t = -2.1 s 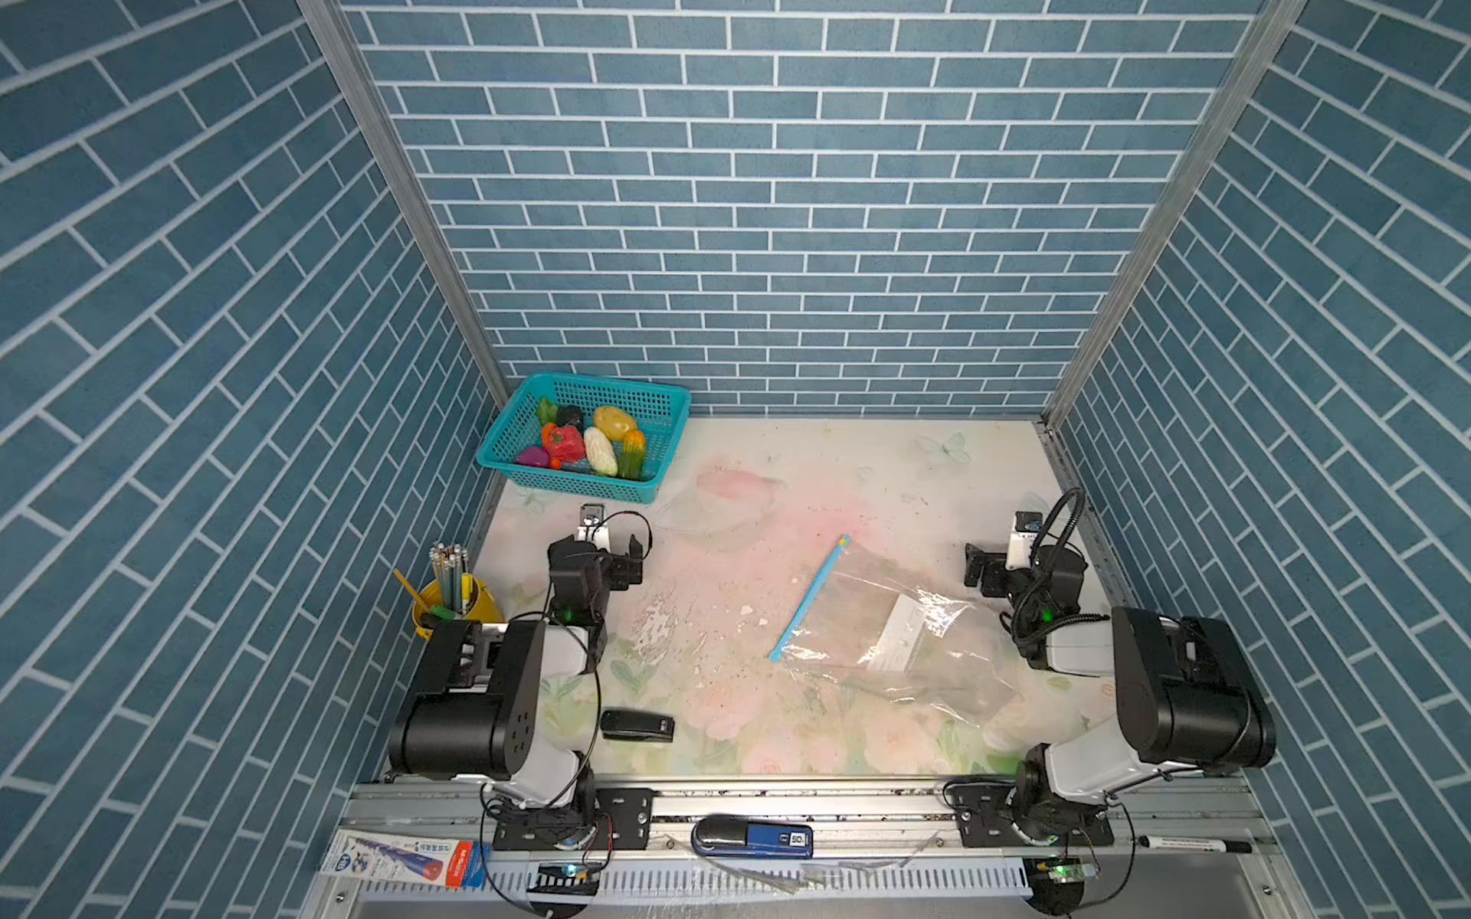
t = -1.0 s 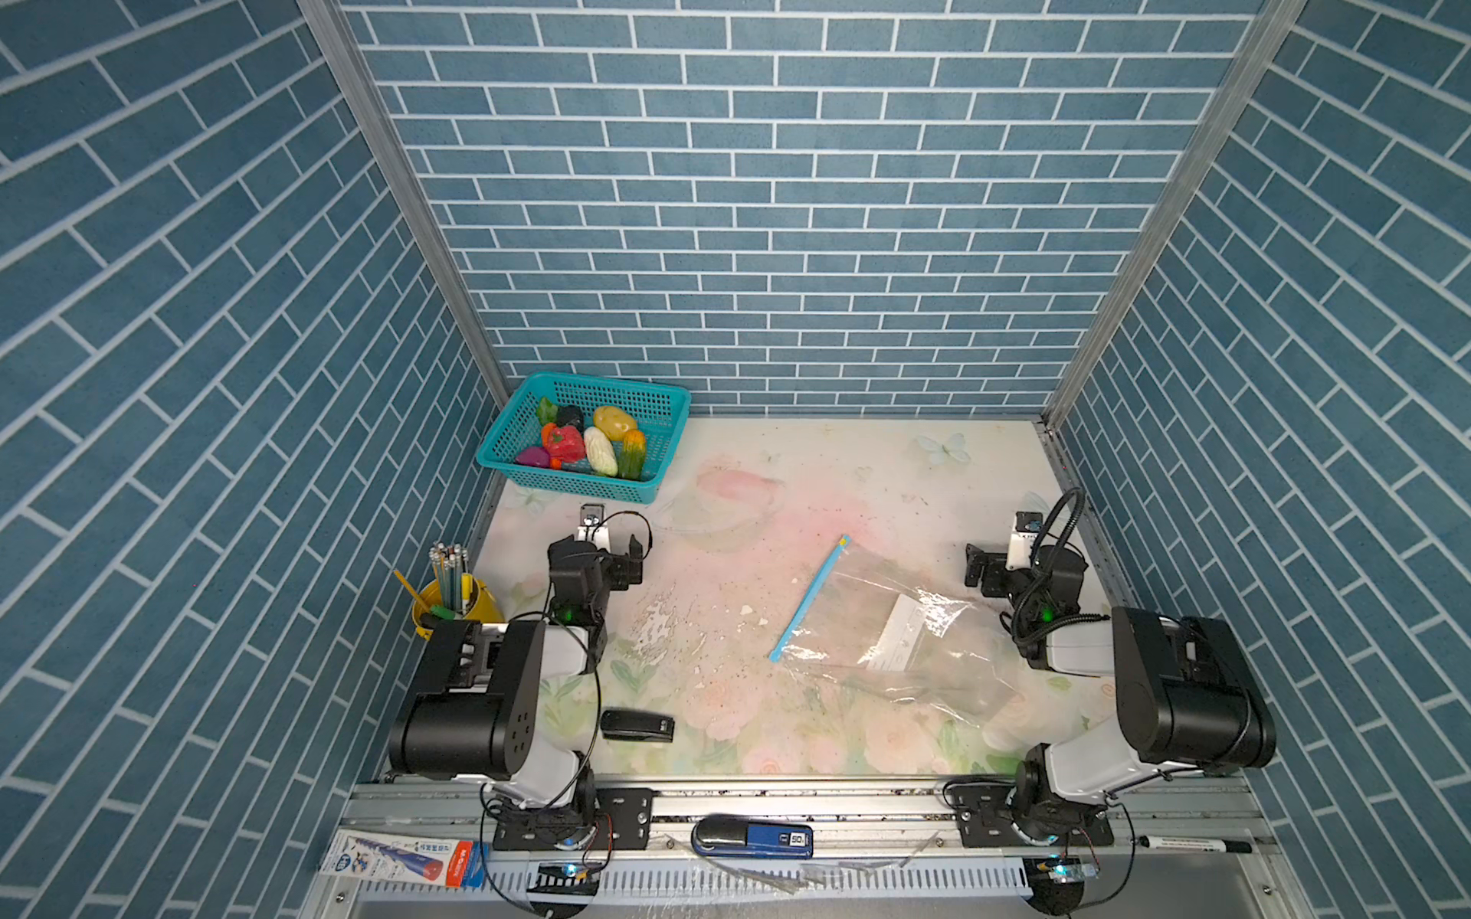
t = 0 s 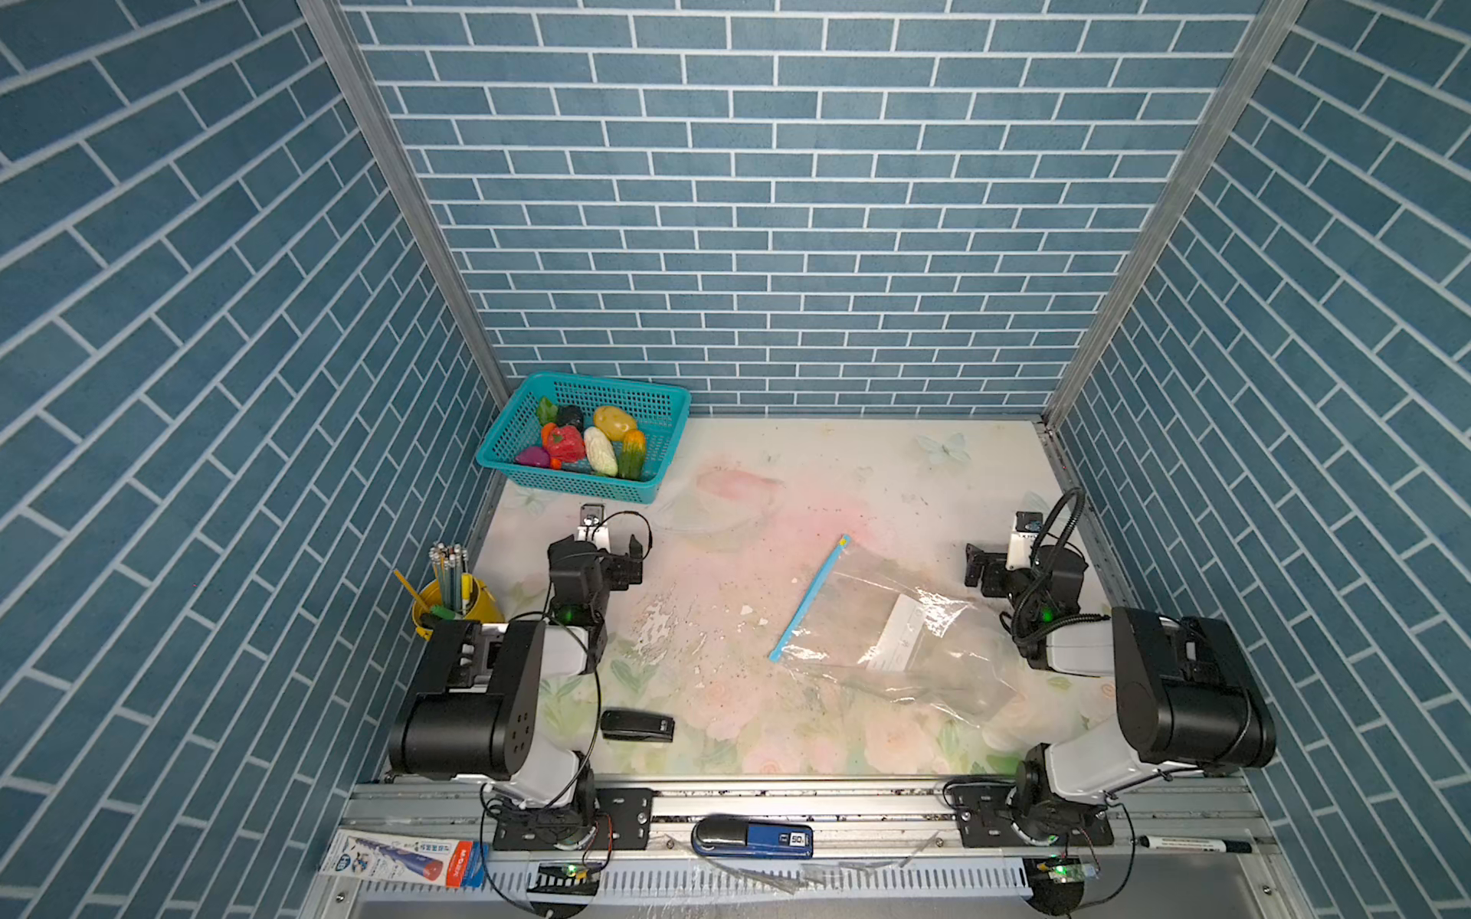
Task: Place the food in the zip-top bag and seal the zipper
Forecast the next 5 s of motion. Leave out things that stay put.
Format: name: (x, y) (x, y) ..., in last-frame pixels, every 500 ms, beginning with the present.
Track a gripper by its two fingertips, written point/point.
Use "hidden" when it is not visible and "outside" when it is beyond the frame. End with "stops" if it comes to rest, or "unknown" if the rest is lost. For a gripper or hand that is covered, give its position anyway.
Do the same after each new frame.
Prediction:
robot's left gripper: (576, 538)/(632, 539) (577, 529)/(633, 531) (610, 484)/(669, 487) (695, 531)/(749, 539) (721, 569)/(773, 578) (723, 573)/(775, 582) (722, 575)/(774, 582) (721, 578)/(770, 581) (700, 600)/(747, 590) (693, 616)/(735, 597) (692, 617)/(734, 598)
robot's right gripper: (969, 547)/(1021, 550) (975, 545)/(1029, 549) (1006, 512)/(1060, 539) (1002, 616)/(1056, 659) (955, 652)/(1006, 693) (940, 624)/(989, 660) (929, 575)/(975, 606) (927, 550)/(982, 569) (838, 560)/(891, 557) (788, 588)/(836, 575) (784, 592)/(815, 581)

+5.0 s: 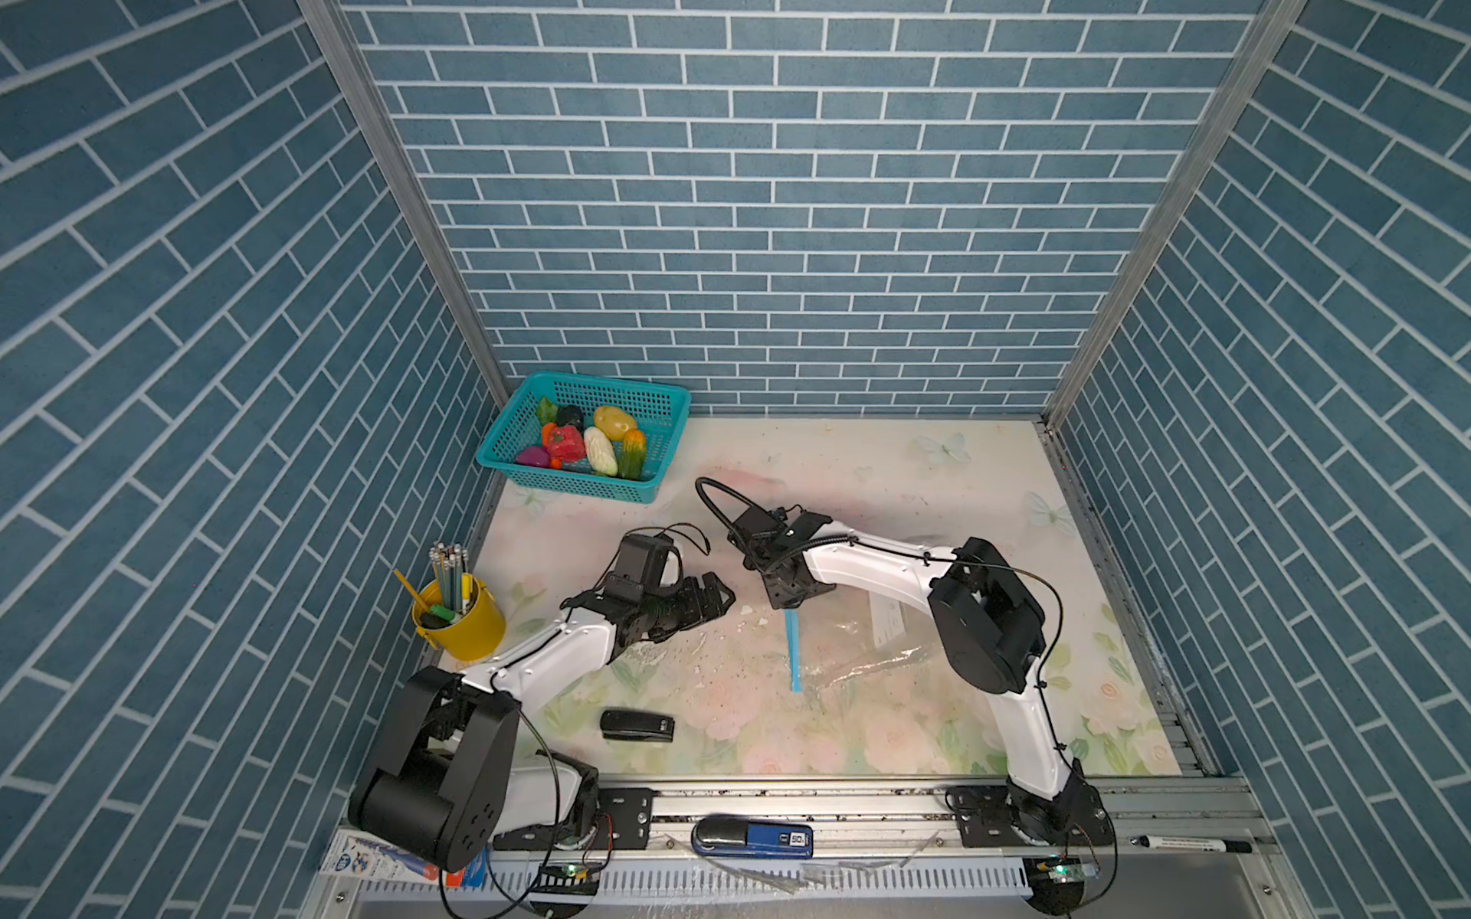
clear zip-top bag with blue zipper: (883, 607) (887, 605) (892, 602) (900, 594) (902, 590) (903, 588) (911, 581) (920, 574) (930, 567) (944, 561) (952, 561)
robot's left gripper: (692, 617)/(734, 598) (693, 617)/(735, 598) (707, 611)/(745, 594) (773, 580)/(800, 572) (803, 573)/(811, 571) (815, 569)/(816, 569) (827, 561)/(828, 561) (830, 556)/(830, 556) (833, 556)/(833, 556) (851, 550)/(852, 549) (868, 559)/(869, 558)
robot's right gripper: (783, 592)/(816, 580) (801, 594)/(806, 592) (801, 583)/(801, 582) (818, 555)/(818, 555) (820, 559)/(821, 559) (824, 558)/(825, 558) (841, 559)/(856, 557) (845, 572)/(859, 569) (865, 565)/(865, 565) (887, 550)/(887, 550) (902, 548)/(902, 548)

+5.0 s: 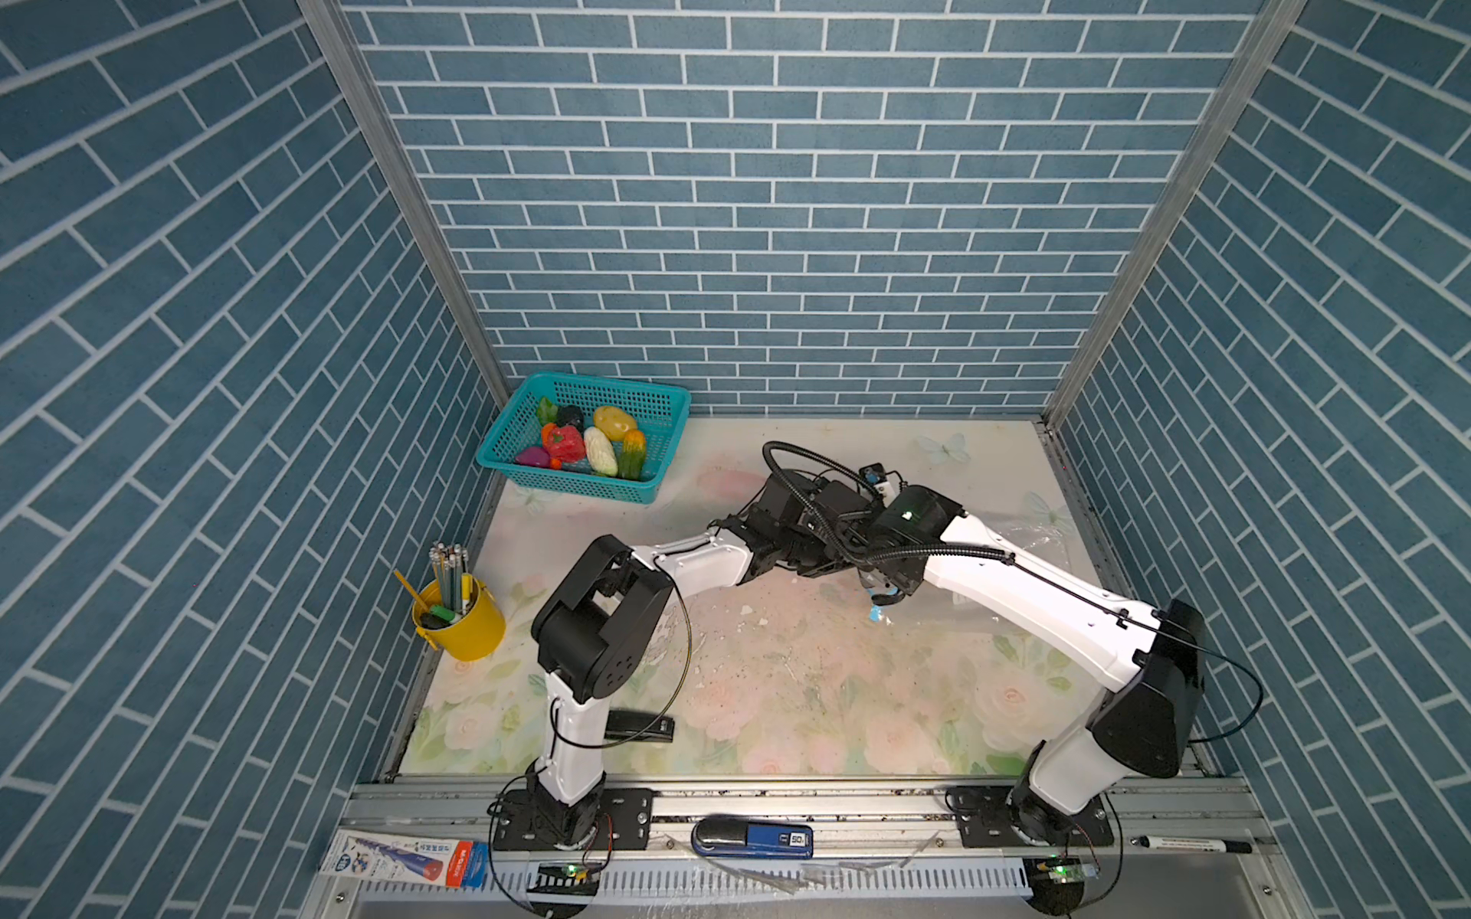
teal plastic basket: (586, 437) (586, 437) (586, 437) (586, 437) (586, 437) (586, 437) (586, 437) (588, 439) (608, 452) (623, 457) (638, 461)
red bell pepper: (565, 443) (565, 443) (565, 443) (565, 443) (565, 443) (565, 443) (565, 443) (568, 443) (585, 458) (600, 465) (615, 471)
robot's left gripper: (868, 559)/(869, 558) (867, 573)/(868, 573) (845, 574)/(855, 572) (798, 539)/(820, 535) (710, 457)/(744, 452) (668, 460)/(707, 455) (651, 464)/(689, 457) (661, 476)/(696, 468) (683, 493)/(714, 482) (708, 502)/(737, 490) (729, 495)/(757, 481)

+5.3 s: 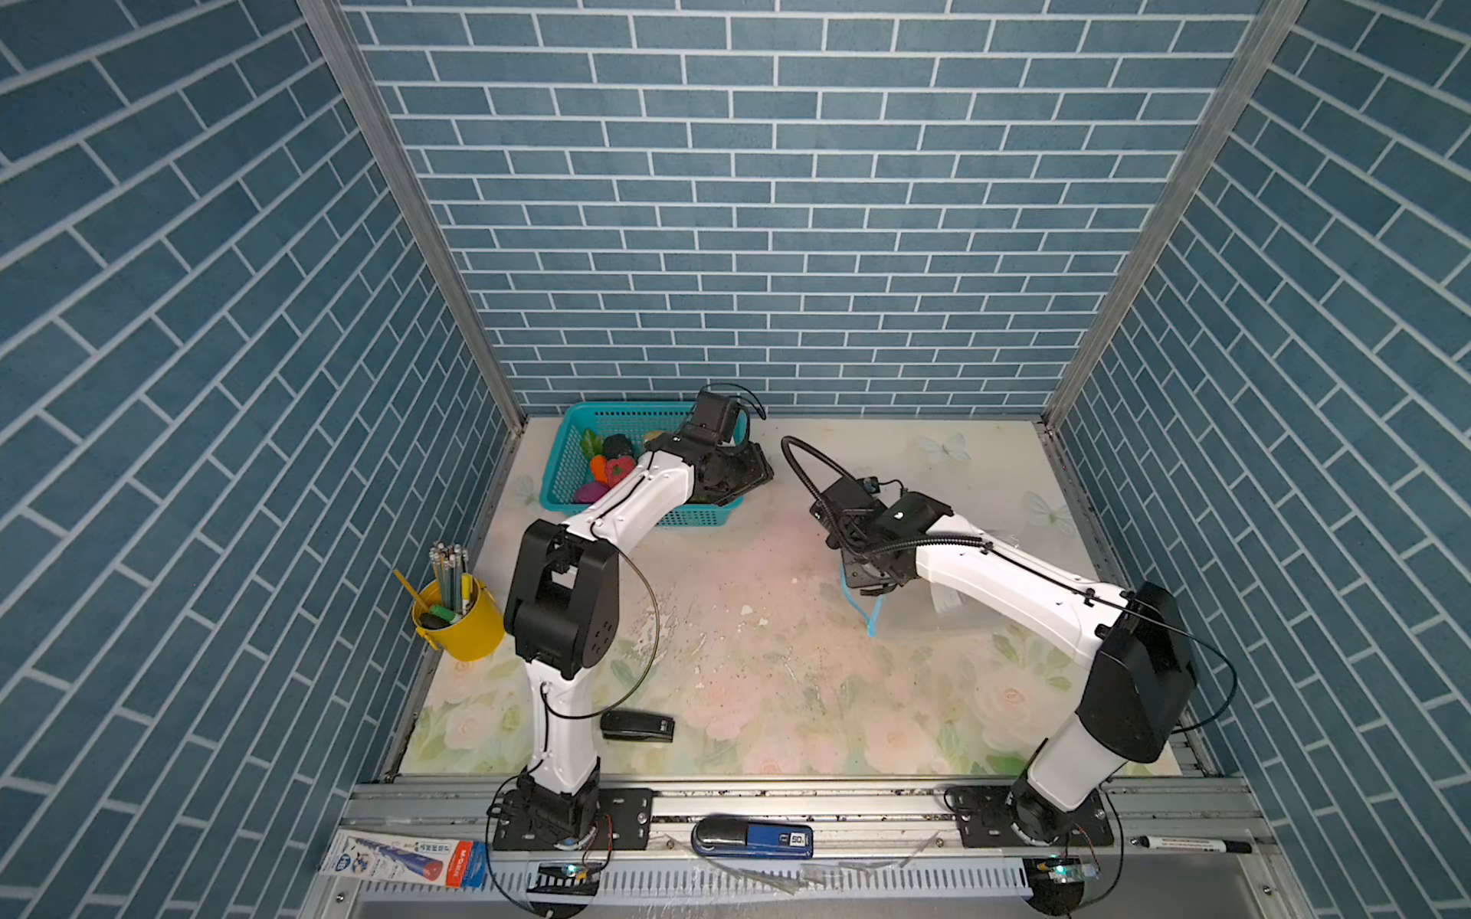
clear zip-top bag with blue zipper: (935, 574) (926, 571) (919, 567) (916, 566) stops
robot's left gripper: (745, 487)/(772, 472) (721, 475)/(758, 462) (633, 461)/(675, 447) (602, 467)/(644, 453) (598, 476)/(640, 462) (604, 483)/(644, 468) stops
robot's right gripper: (879, 563)/(879, 563) (871, 560)/(871, 560) (860, 558)/(860, 558) (855, 556)/(856, 556) (852, 557)/(853, 557) stops

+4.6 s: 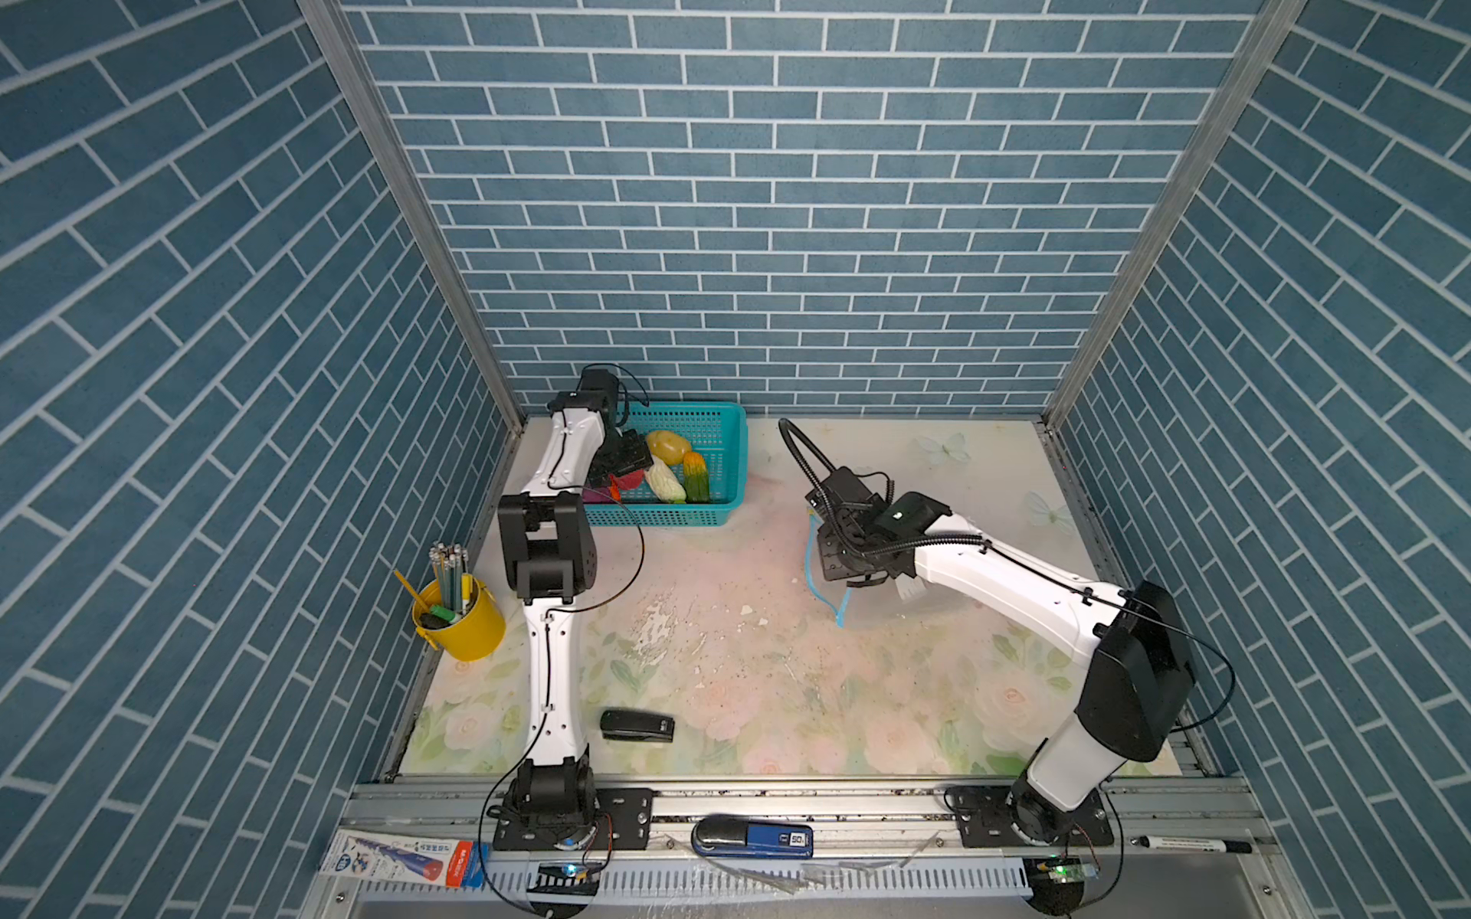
clear zip-top bag with blue zipper: (906, 563) (906, 563) (904, 563) (898, 558) (891, 553) (885, 547) stops
red bell pepper: (628, 476) (628, 476) (624, 479) (650, 484) (685, 489) (727, 504) (769, 513) (790, 524) (793, 533) (793, 539) (793, 546)
robot's left gripper: (612, 482)/(646, 468) (616, 482)/(643, 471) (615, 486)/(641, 475) (610, 478)/(638, 466) (644, 486)/(672, 474) (715, 521)/(740, 512) (756, 525)/(778, 519) (779, 540)/(801, 535) (780, 547)/(802, 543) (779, 552)/(802, 548) (780, 558)/(802, 555)
robot's right gripper: (843, 555)/(843, 555) (841, 557)/(841, 557) (839, 556)/(839, 556) (837, 551)/(837, 551) (831, 543)/(831, 543) (826, 535)/(826, 535) stops

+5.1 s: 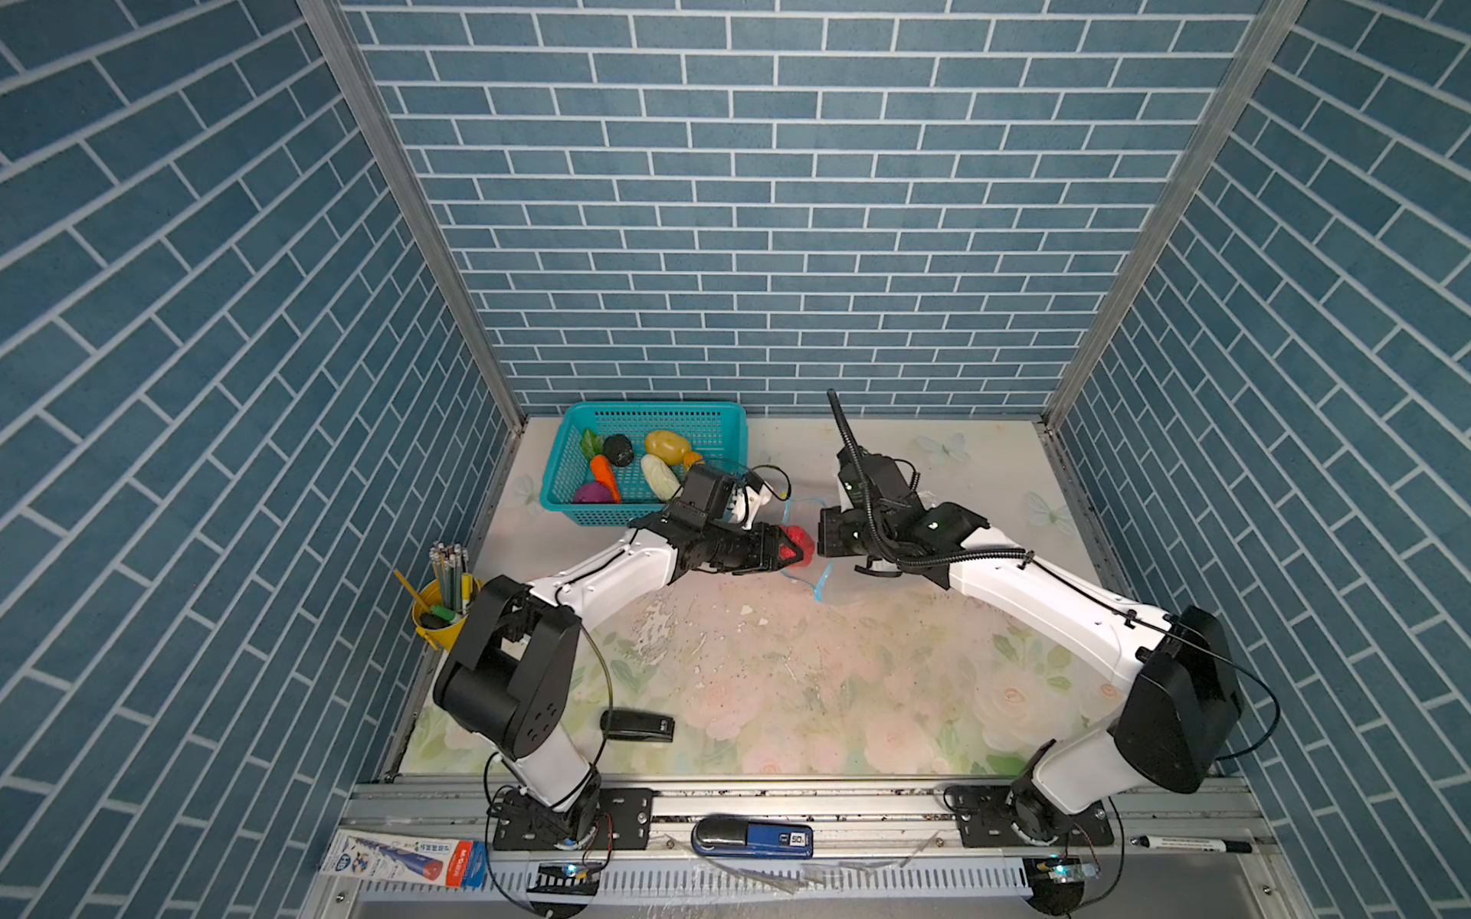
red bell pepper: (793, 547) (794, 548) (795, 549) (846, 558) (867, 558) hidden hidden hidden hidden hidden hidden
robot's left gripper: (780, 559)/(802, 556) (780, 560)/(802, 557) (777, 559)/(803, 557) (776, 560)/(804, 556) (776, 559)/(804, 556) (751, 524)/(785, 523) (693, 490)/(731, 484) (650, 479)/(685, 470) (607, 457)/(640, 445) stops

